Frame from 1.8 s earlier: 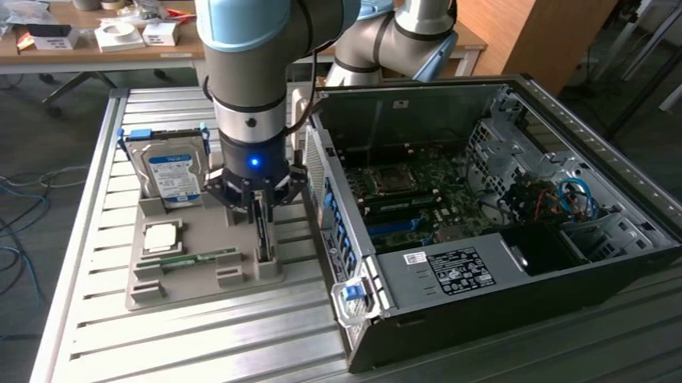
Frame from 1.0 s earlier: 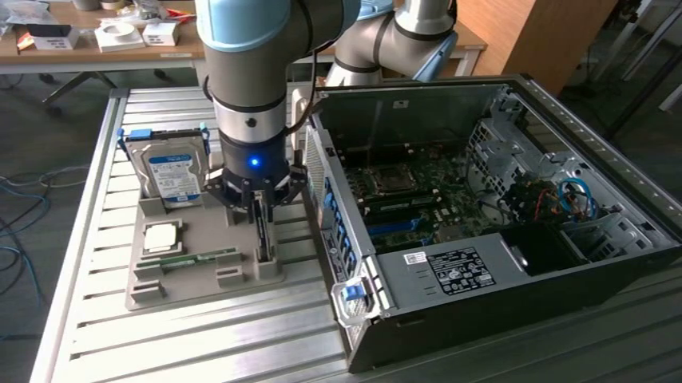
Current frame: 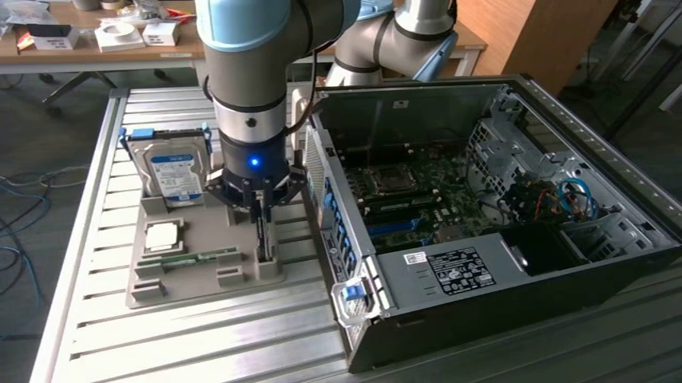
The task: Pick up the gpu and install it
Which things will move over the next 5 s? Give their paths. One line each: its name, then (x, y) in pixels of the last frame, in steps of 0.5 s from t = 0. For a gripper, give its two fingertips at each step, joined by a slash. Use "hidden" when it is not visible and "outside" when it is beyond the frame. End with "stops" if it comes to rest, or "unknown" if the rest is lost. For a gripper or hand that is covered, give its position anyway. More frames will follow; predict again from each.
graphics card: (263, 223) (263, 223) (263, 223) (263, 223) (263, 222) (263, 218) (262, 213) (261, 206) (260, 198) (259, 191) (259, 186)
gripper: (268, 220)/(257, 221) (268, 220)/(257, 221) (268, 220)/(256, 221) (268, 220)/(256, 221) (268, 220)/(256, 221) (267, 216)/(256, 218) (267, 212)/(255, 213) (266, 206)/(254, 207) (266, 198)/(254, 200) (265, 192)/(253, 193) (264, 185)/(252, 186)

